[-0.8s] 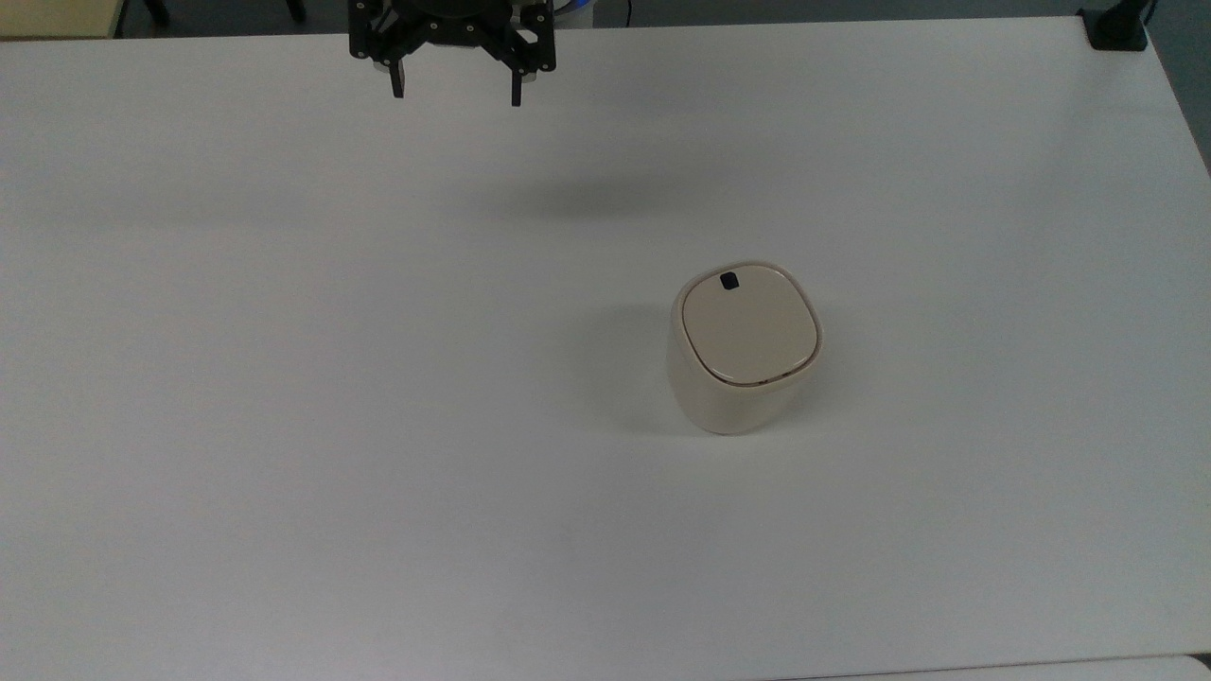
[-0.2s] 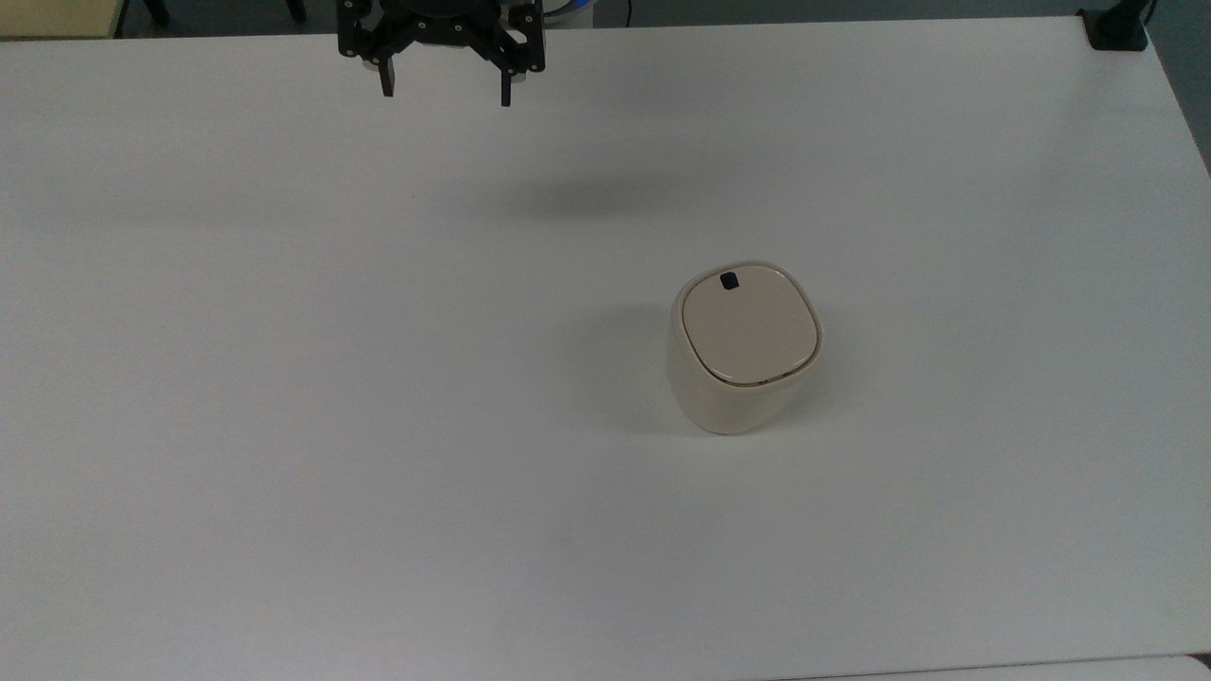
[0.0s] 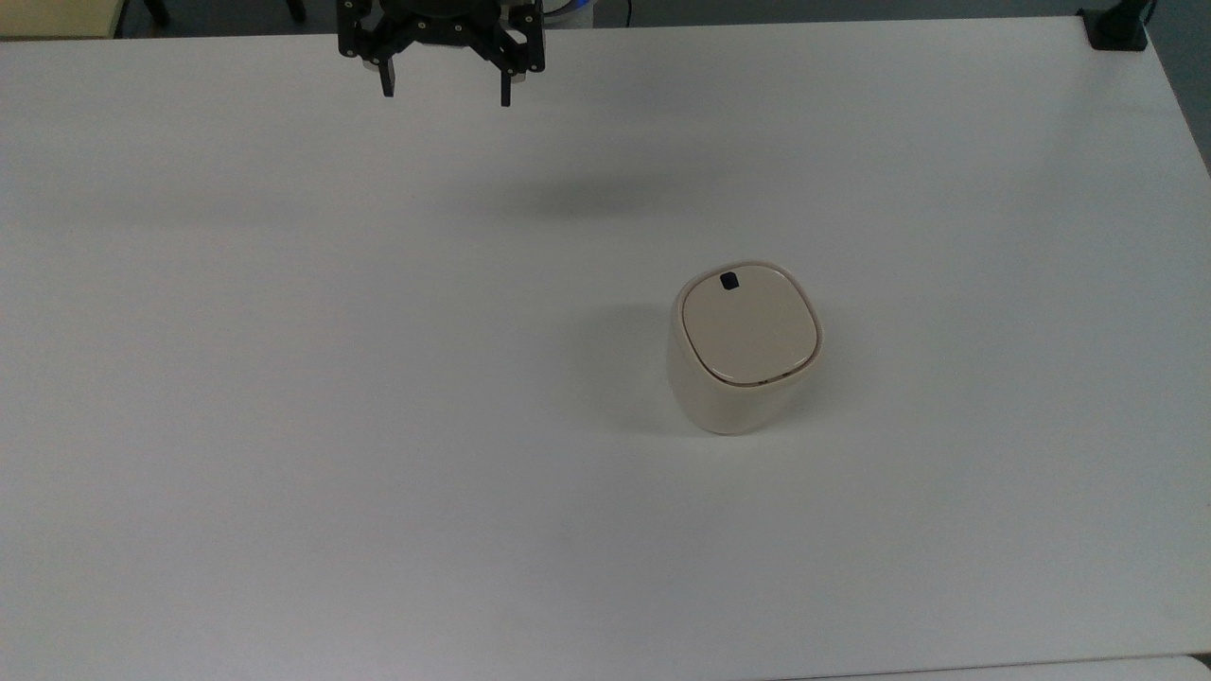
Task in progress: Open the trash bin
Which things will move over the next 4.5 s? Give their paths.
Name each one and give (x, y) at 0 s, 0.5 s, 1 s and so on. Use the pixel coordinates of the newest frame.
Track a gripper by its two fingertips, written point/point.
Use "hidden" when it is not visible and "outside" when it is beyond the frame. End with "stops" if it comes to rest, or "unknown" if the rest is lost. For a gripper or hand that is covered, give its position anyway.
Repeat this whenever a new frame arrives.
beige trash bin lid: (749, 323) (749, 323) (749, 323) (749, 323) (749, 324) (750, 326) (784, 351) (781, 344) stops
gripper: (395, 89)/(501, 99) (432, 104)/(467, 107) (497, 139)/(498, 139) (650, 231)/(654, 231) (724, 294)/(725, 293) (728, 302)/(729, 302) (689, 274)/(690, 273) (522, 168)/(528, 168) (462, 123)/(489, 125) (420, 107)/(524, 117)

